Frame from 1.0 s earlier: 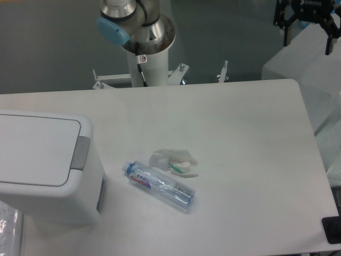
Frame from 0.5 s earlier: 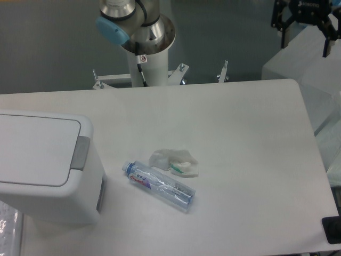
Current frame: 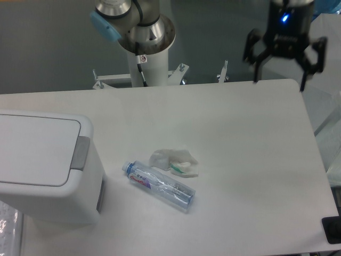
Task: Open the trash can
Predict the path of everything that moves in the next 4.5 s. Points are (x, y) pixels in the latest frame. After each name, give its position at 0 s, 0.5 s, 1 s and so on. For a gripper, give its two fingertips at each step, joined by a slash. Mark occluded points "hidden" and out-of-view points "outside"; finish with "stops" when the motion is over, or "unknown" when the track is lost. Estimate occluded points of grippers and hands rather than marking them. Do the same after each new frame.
gripper: (304, 88)/(261, 80) (259, 130)/(213, 129) (186, 151)/(143, 149) (153, 156)/(111, 151) (139, 157)/(97, 151) (130, 163)/(87, 158) (130, 164)/(88, 160) (128, 165)/(86, 160) stops

